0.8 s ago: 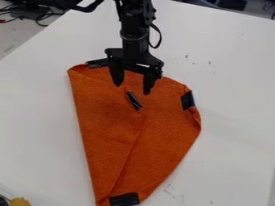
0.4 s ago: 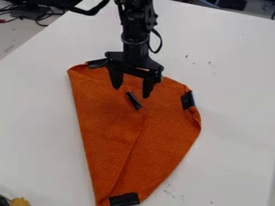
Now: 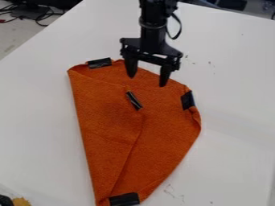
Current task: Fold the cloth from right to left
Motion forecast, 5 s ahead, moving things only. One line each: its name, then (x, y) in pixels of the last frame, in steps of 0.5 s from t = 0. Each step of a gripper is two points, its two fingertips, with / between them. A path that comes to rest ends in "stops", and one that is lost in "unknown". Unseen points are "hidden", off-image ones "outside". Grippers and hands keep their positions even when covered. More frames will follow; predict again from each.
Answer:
orange cloth with black tape: (130, 126) (130, 126) (130, 126) (130, 126) (129, 126) (129, 126) (133, 131) (124, 136) (119, 139) (114, 140) (109, 141)
black robot gripper: (131, 77)/(162, 86) (153, 85)/(185, 93) (175, 92)/(208, 99) (185, 99)/(212, 103) (186, 106)/(202, 105) (187, 105)/(196, 104) (190, 111)/(195, 109) (152, 112)/(157, 110) (119, 123)/(124, 120) (103, 119)/(121, 118) (87, 115)/(118, 116)

